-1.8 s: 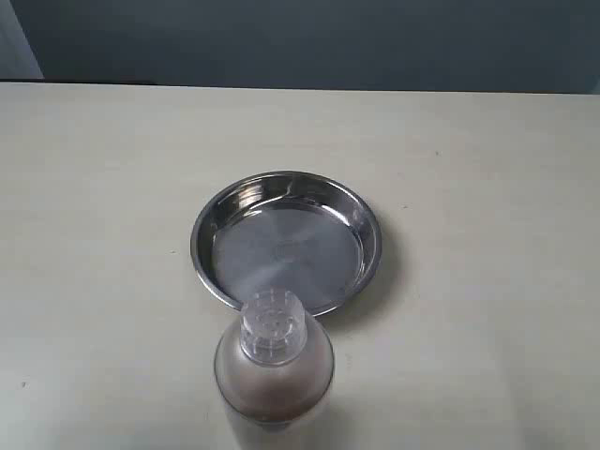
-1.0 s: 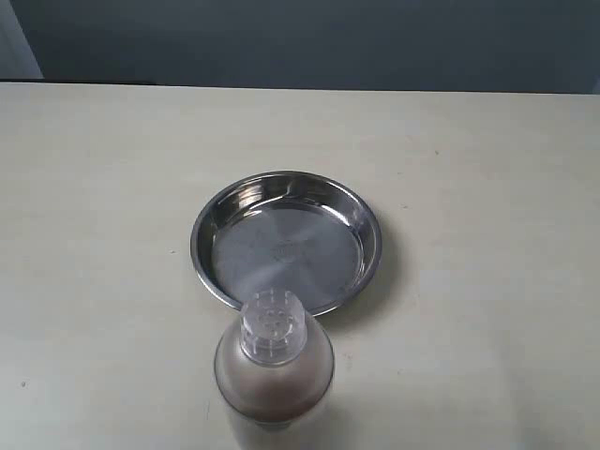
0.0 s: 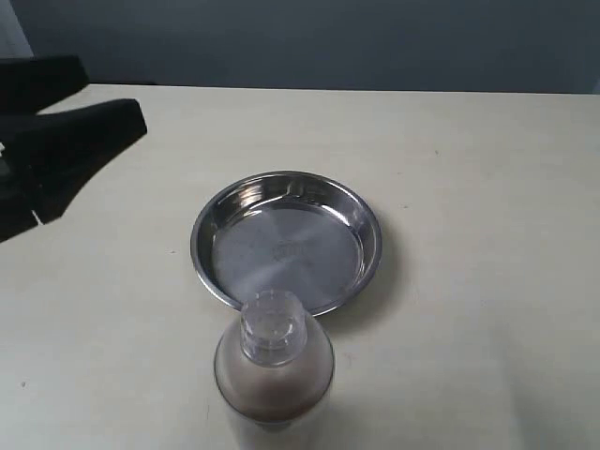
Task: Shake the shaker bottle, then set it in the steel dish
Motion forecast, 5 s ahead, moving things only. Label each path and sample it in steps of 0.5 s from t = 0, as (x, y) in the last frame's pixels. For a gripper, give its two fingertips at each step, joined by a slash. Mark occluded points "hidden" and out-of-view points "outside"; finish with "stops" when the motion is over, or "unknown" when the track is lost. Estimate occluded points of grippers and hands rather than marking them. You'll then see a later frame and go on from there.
robot's left gripper: (93, 66)/(143, 112) (86, 99)/(134, 132) (20, 82)/(73, 101) (48, 137)/(92, 157) (72, 165)/(110, 186) (130, 210)/(160, 240) (153, 216)/(177, 252) (219, 218)/(231, 277) (228, 207)/(248, 341) (274, 240)/(276, 413) (301, 266)/(309, 404)

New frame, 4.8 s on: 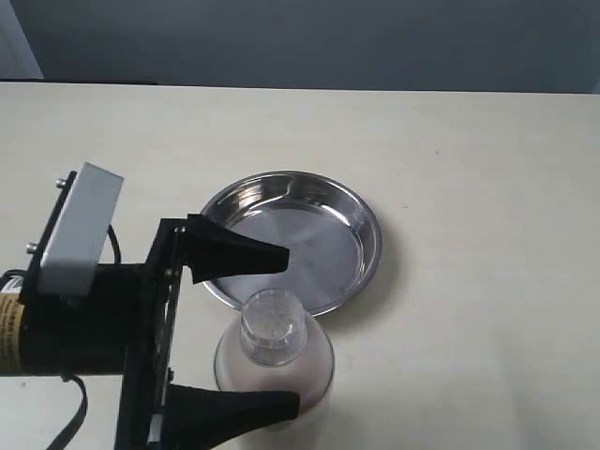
clear plastic shaker bottle: (274, 366) (273, 365) (273, 361) (274, 355) (276, 354) (274, 354) (273, 355) (276, 353) (281, 352) stops
robot's left gripper: (294, 261)/(300, 409) (304, 285)/(310, 418) (300, 295)/(308, 421) (300, 298)/(309, 408) (304, 310)/(312, 414) (304, 324)/(310, 428) (304, 326)/(309, 430) (301, 328)/(310, 423) (309, 337)/(317, 436) (309, 340)/(317, 437) (311, 342)/(318, 441)

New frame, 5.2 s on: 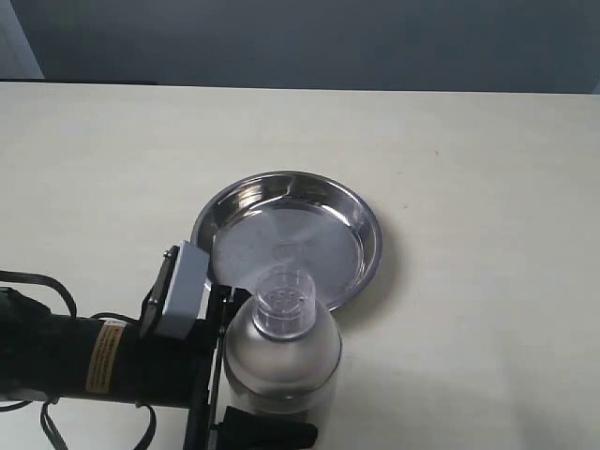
clear plastic shaker bottle: (282, 354) (275, 327) (247, 206) (173, 116) (202, 102) (206, 8) (237, 117) (244, 61) (245, 46) (248, 43) (251, 49)
robot's left gripper: (311, 340)/(318, 439) (303, 316)/(317, 412) (272, 176)/(314, 260) (185, 93)/(254, 153) (197, 80)/(268, 122) outside/(284, 4) (238, 89)/(303, 118) (245, 36)/(318, 70) (246, 40)/(319, 71) (261, 55)/(331, 86) (267, 74)/(334, 109)

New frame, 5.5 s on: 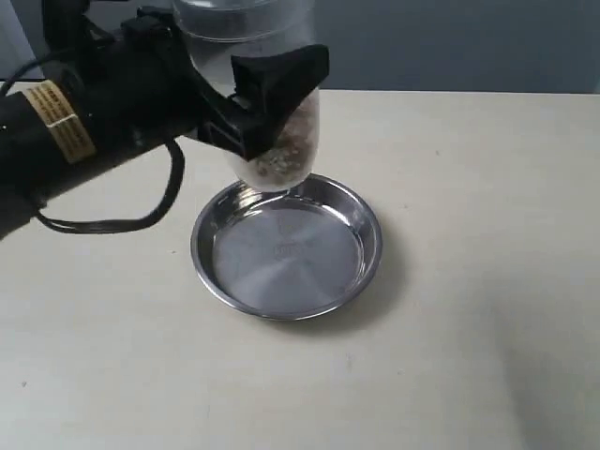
clear plastic shaker bottle: (254, 55) (251, 64) (252, 88) (257, 98) (265, 68) (265, 143) (235, 54) (255, 82) (260, 62) (259, 57) (257, 82)
robot's left gripper: (255, 35)/(329, 69) (254, 84)/(324, 115) (247, 30)/(324, 61) (251, 75)/(324, 111) (272, 76)/(343, 105) (261, 109)/(329, 145) (236, 20)/(315, 51) (250, 32)/(327, 67) outside/(343, 17) (264, 85)/(336, 119) (255, 99)/(325, 130)

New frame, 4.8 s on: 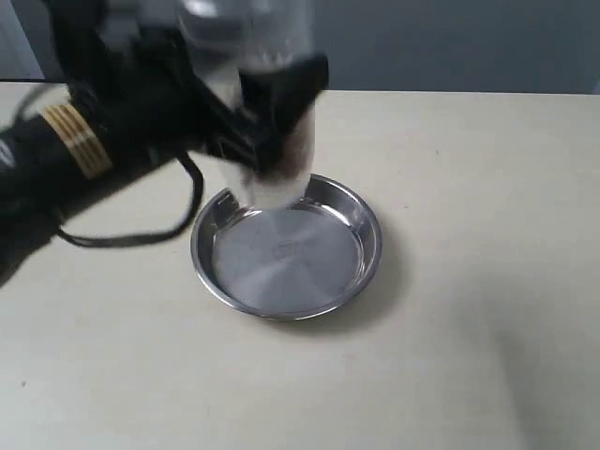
clear plastic shaker bottle: (255, 68) (259, 103) (264, 132) (270, 161) (282, 157) (279, 174) (281, 175) (281, 175) (281, 179) (288, 186) (284, 186)
robot's left gripper: (253, 43)/(330, 74) (257, 75)/(329, 105) (262, 95)/(330, 122) (259, 151)/(321, 178) (268, 139)/(330, 163) (266, 155)/(326, 176) (268, 155)/(328, 177) (278, 158)/(336, 185) (273, 161)/(332, 187) (277, 155)/(346, 190) (248, 144)/(321, 174)

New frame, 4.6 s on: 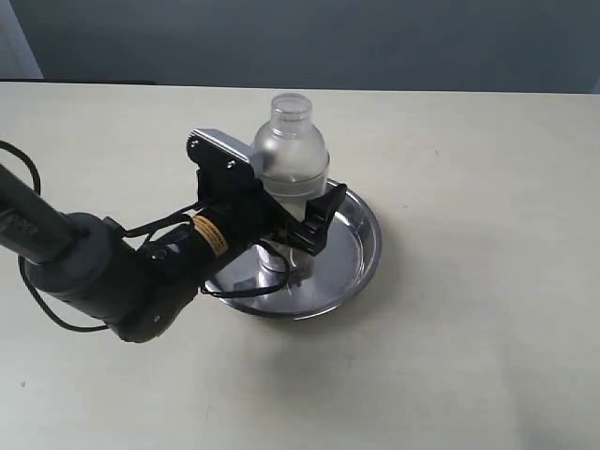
clear plastic shaker bottle: (290, 187) (283, 186) (277, 186) stops
robot's left gripper: (277, 153)/(346, 188) (247, 136)/(321, 166) (246, 108)/(325, 140) (219, 47)/(311, 88) (194, 33)/(197, 35) (93, 17)/(95, 17) outside outside outside outside outside

